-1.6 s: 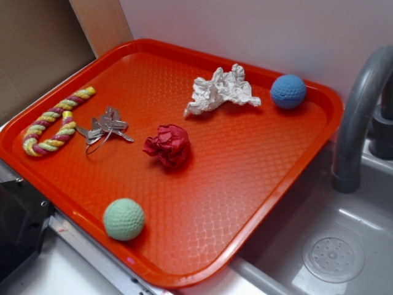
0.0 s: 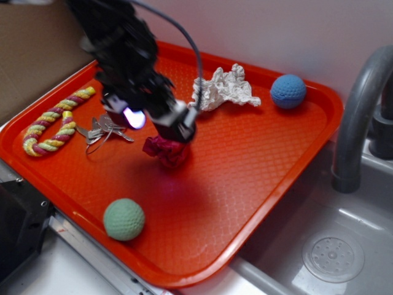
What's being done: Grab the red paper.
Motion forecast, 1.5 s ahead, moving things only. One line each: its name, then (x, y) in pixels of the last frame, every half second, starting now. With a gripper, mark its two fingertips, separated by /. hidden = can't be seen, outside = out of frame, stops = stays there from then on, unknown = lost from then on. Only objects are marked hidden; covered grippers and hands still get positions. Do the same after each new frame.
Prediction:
robot's right gripper: (144, 117)/(181, 124) (168, 152)/(205, 170) (174, 148)/(205, 161) (150, 106)/(176, 121)

